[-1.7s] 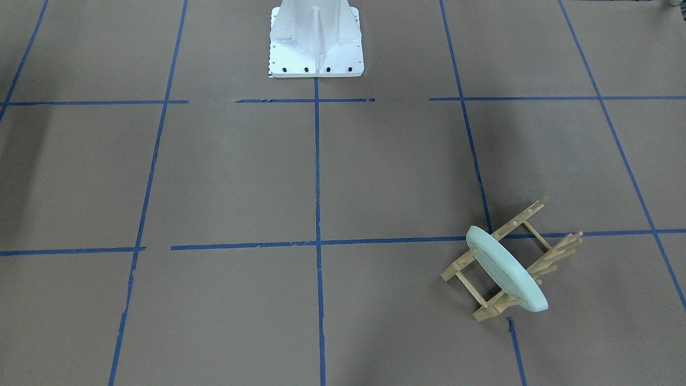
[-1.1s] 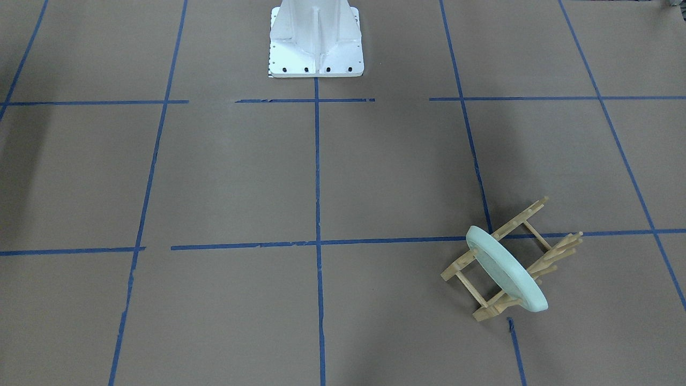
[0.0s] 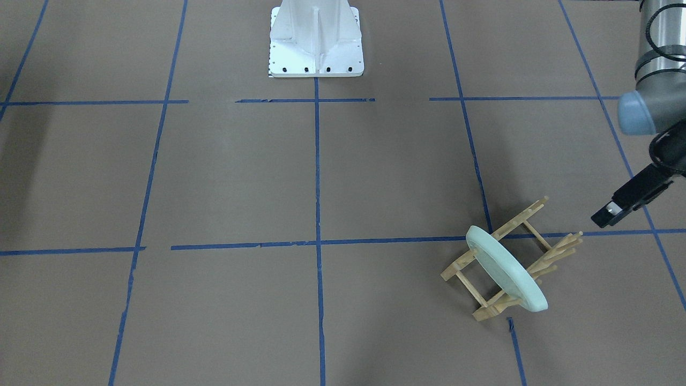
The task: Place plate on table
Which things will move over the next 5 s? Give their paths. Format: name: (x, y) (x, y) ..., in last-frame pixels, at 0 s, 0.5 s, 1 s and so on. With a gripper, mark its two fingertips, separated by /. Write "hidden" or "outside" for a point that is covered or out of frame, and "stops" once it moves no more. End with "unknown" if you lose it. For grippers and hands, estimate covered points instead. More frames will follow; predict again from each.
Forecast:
pale green plate: (506, 269) (506, 269) (506, 269) (504, 267) (501, 264) (499, 260) (511, 246) (524, 232) (522, 216) (473, 199) (425, 181)
wooden dish rack: (511, 261) (511, 261) (511, 261) (508, 258) (502, 252) (496, 247) stops
robot's left gripper: (610, 222)/(599, 222) (526, 239)/(527, 242) (503, 248)/(504, 253) (498, 254)/(497, 258) (497, 257)/(497, 258) (500, 257)/(500, 257) (506, 246)/(506, 246) (536, 223)/(536, 223) (547, 195)/(548, 195) (501, 167)/(501, 166) (403, 162)/(402, 162)

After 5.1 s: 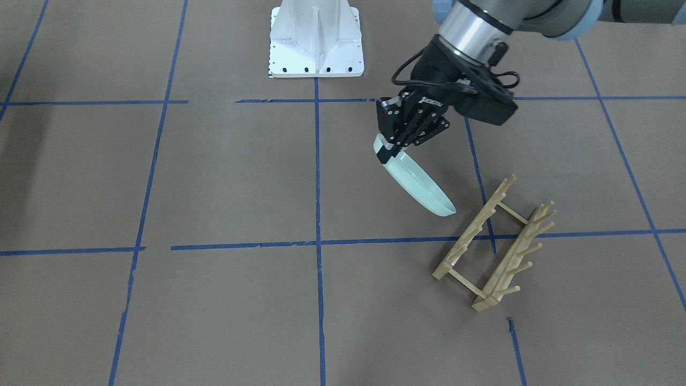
pale green plate: (414, 177) (397, 177) (389, 179) (388, 183) (386, 187) stops
robot's left gripper: (383, 161)/(382, 161) (351, 164)/(350, 164) (354, 170)/(353, 170) (368, 169)/(350, 167) (387, 159)/(346, 154) (481, 178)/(429, 175) outside/(648, 181) outside outside outside outside

